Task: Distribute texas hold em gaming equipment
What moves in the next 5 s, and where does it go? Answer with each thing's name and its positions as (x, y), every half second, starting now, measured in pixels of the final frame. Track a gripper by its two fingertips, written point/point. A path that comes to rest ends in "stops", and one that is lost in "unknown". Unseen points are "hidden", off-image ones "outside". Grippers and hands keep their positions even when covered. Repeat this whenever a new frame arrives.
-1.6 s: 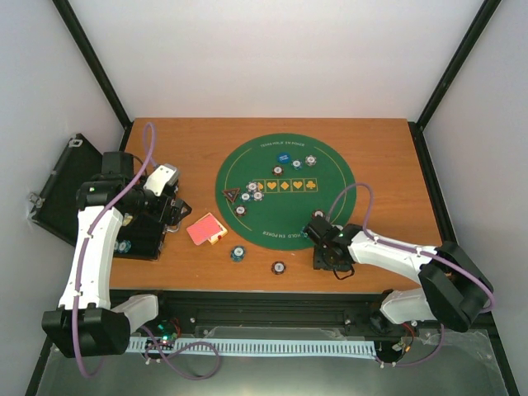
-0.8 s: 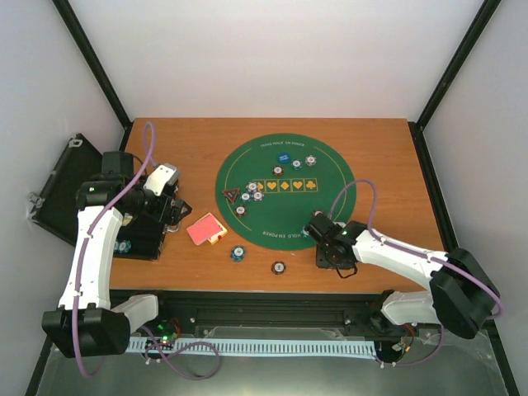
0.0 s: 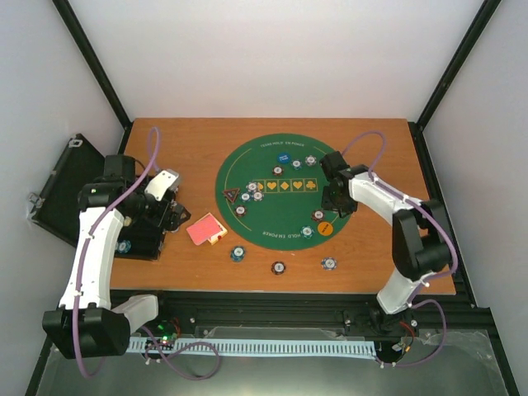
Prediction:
robot's left gripper: (165, 202)/(189, 216) (170, 214)/(191, 231) (184, 214)/(200, 235) (192, 217)/(206, 240) (192, 220)/(206, 244) (191, 224)/(205, 247) (192, 225)/(205, 245) (193, 227)/(203, 243) (193, 226)/(202, 243) (191, 222)/(200, 240) (207, 213)/(213, 234)
robot's right gripper: (331, 206)/(343, 207) (328, 210)/(340, 211) (326, 194)/(347, 198) (311, 199)/(335, 201) (306, 204)/(329, 207) (305, 206)/(328, 209) (305, 208)/(327, 211) (302, 209)/(324, 212) (299, 213)/(319, 215) (284, 213)/(303, 216) (243, 216)/(255, 220)

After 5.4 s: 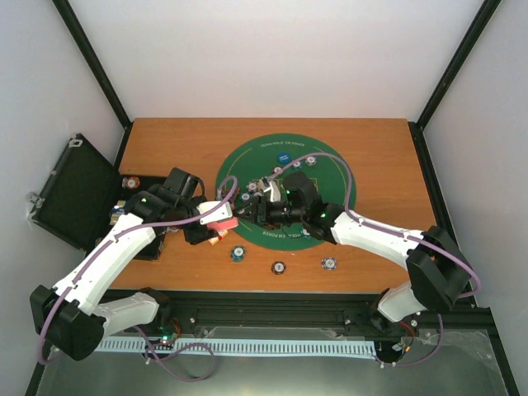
deck of red-backed cards: (219, 223) (219, 224) (217, 224) (215, 235) (213, 237) (212, 236) (210, 239) stops
red-backed playing card: hidden hidden hidden hidden hidden hidden hidden hidden hidden (216, 241) (227, 231)
robot's left gripper: (212, 213)/(217, 235) (212, 214)/(217, 235) (210, 213)/(216, 235) (215, 214)/(221, 248) (216, 223)/(221, 252) (215, 225)/(219, 249) (213, 226)/(216, 249) (213, 231)/(214, 255) stops
robot's right gripper: (233, 213)/(243, 217) (226, 220)/(235, 225) (220, 221)/(222, 222) (221, 232)/(222, 233) (216, 235)/(218, 236) (216, 236)/(217, 237) (213, 237)/(216, 238) (209, 241)/(216, 245) (211, 241)/(218, 245) (219, 239)/(226, 242) (229, 236)/(231, 237)

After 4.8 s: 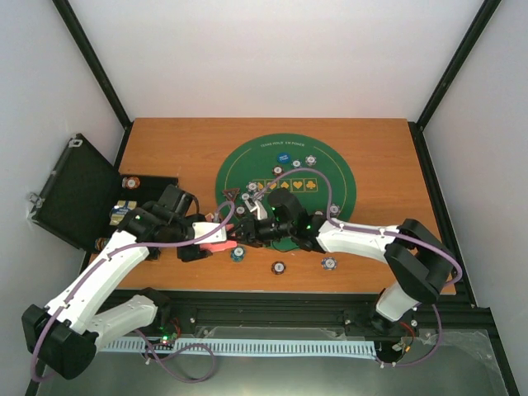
red-backed playing card: (222, 238) (238, 216) (241, 193) (228, 178) stops
robot's right gripper: (226, 236)/(231, 238) (237, 224)/(237, 224) (251, 185)/(251, 185) (234, 174)/(234, 174) (240, 169)/(250, 174) (249, 190)/(262, 196) (234, 233)/(243, 238) (218, 234)/(227, 239) (204, 237)/(212, 243) (204, 237)/(210, 242) (214, 235)/(219, 239)

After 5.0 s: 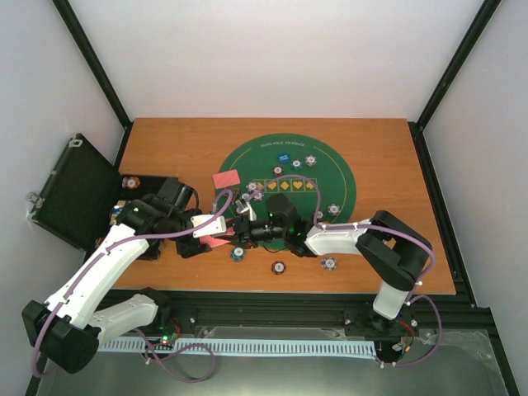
red-backed playing card: (219, 235) (226, 232) (247, 208) (266, 165) (268, 148) (268, 152) stops
robot's right gripper: (214, 235)/(219, 238) (223, 234)/(225, 236) (241, 218)/(242, 218) (272, 153)/(273, 154) (271, 150)/(273, 151) (281, 142)/(290, 148) (279, 169)/(289, 175) (246, 221)/(255, 225) (223, 236)/(232, 239) (218, 234)/(226, 238) (206, 234)/(214, 238)

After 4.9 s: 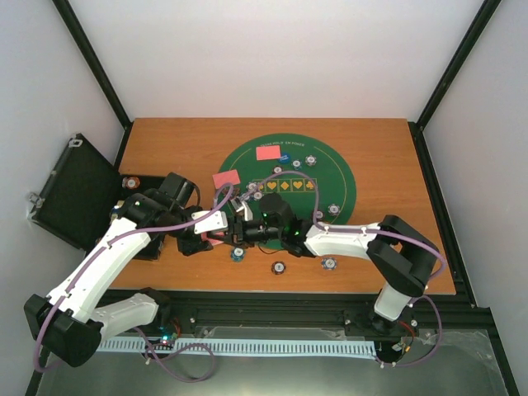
red-backed playing card: hidden hidden (214, 235) (214, 236) (214, 236) (214, 236) (218, 233) (229, 229) (272, 220) (299, 213) (301, 208)
robot's right gripper: (207, 235)/(216, 239) (200, 235)/(207, 239) (213, 230)/(218, 234) (220, 231)/(224, 233) (215, 233)/(227, 238) (210, 236)/(219, 241) (219, 234)/(224, 237) (229, 229)/(229, 229) (285, 213)/(285, 213) (303, 213)/(304, 213) (303, 205)/(306, 206)

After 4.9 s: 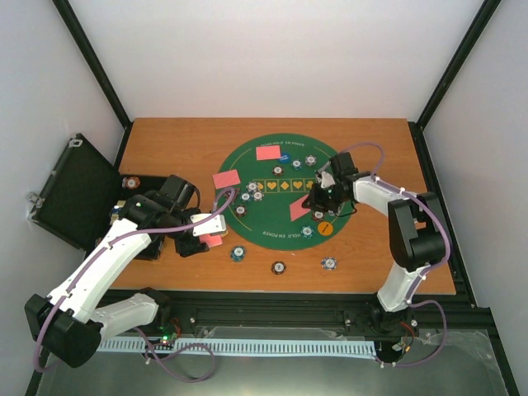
red-backed playing card: hidden hidden hidden hidden hidden hidden hidden hidden (219, 235) (232, 231) (242, 226)
robot's right gripper: (303, 206)/(304, 206) (310, 195)/(320, 197) (286, 199)/(300, 204) (238, 224)/(249, 229) (216, 233)/(227, 238) (201, 239)/(211, 244) (198, 240)/(206, 245) (208, 237)/(214, 240) (217, 235)/(219, 236) (231, 230)/(234, 231) (240, 228)/(240, 228)

